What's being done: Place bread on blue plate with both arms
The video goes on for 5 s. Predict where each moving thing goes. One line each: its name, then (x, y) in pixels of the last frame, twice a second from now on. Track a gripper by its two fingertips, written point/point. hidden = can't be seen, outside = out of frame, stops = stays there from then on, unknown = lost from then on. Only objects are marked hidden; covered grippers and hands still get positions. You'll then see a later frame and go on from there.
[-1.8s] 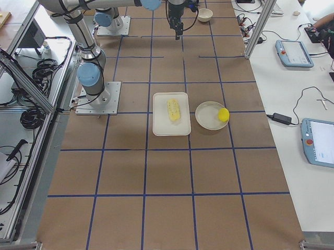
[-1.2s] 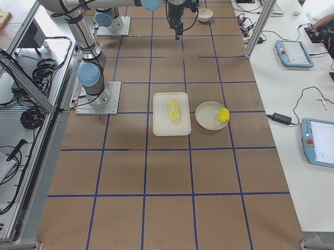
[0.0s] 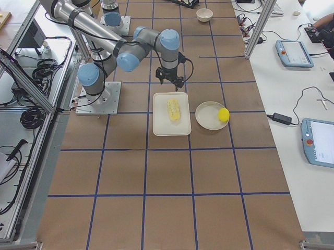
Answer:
yellow bread: (173, 110) (173, 110) (173, 110) (173, 110) (173, 110) (175, 107) (175, 103) (172, 93) (171, 91) stops
left gripper: (176, 91)/(161, 84) (182, 101)/(167, 96) (185, 108)/(171, 105) (182, 109)/(171, 106) (179, 110)/(171, 106) (180, 105)/(173, 102) (180, 98)/(174, 96) (176, 89)/(170, 86) (176, 87)/(169, 84) stops

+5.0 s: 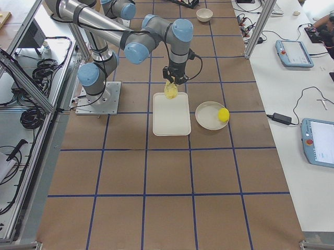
yellow bread: (171, 89) (171, 89) (171, 89) (171, 83) (171, 77) (169, 69) (165, 58) (164, 53) (163, 51) (169, 49) (176, 47)
blue plate: hidden hidden hidden hidden hidden hidden hidden hidden (182, 25) (183, 33) (183, 43)
left gripper: (175, 85)/(169, 82) (175, 85)/(169, 82) (175, 84)/(169, 81) (175, 79)/(169, 76) (175, 73)/(169, 70) (173, 64)/(167, 61) (171, 54)/(166, 51) (170, 48)/(165, 46) (169, 46)/(164, 43) (174, 44)/(169, 42) (181, 43)/(177, 40)
right gripper: outside outside outside outside outside outside outside outside (184, 19)/(182, 17) (184, 26)/(182, 23) (183, 34)/(182, 32)

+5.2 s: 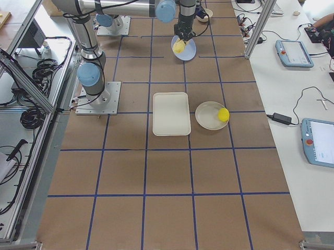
yellow bread: (179, 46) (183, 44) (188, 43) (187, 44) (184, 46) (182, 48) stops
left gripper: (185, 42)/(180, 40) (188, 41)/(183, 39) (191, 40)/(187, 38) (193, 40)/(187, 37) (195, 41)/(186, 37) (196, 42)/(185, 37) (192, 46)/(180, 38) (182, 49)/(170, 39) (175, 50)/(166, 39) (172, 51)/(167, 39) (170, 50)/(168, 39)

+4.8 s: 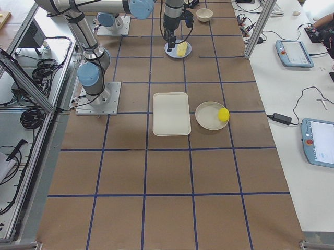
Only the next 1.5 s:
left gripper: (170, 52)/(168, 40) (171, 49)/(169, 37) (173, 46)/(171, 35) (174, 43)/(172, 33)

